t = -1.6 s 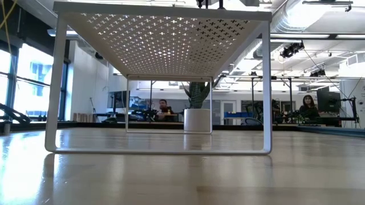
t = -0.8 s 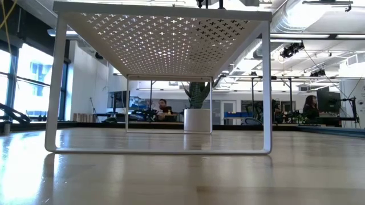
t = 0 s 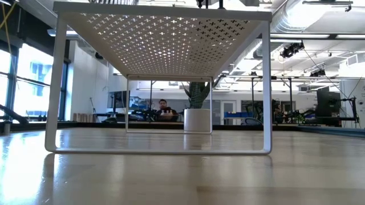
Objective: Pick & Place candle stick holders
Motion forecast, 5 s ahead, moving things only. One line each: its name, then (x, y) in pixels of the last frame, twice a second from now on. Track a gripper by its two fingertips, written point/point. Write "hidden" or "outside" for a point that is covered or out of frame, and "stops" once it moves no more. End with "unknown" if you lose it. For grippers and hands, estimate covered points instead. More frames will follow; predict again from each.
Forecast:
ribbed clear glass candlestick holder: (112, 1) (116, 2) stops

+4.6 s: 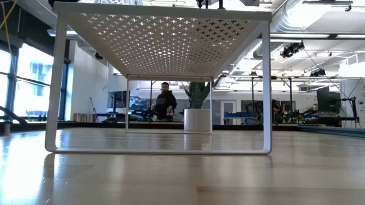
robot's left gripper: outside outside outside outside outside outside outside outside outside (71, 6)/(71, 6) (71, 6)/(71, 6)
robot's right gripper: outside outside outside outside outside outside (302, 1)/(302, 1) (289, 25)/(289, 25) (288, 29)/(288, 29) stops

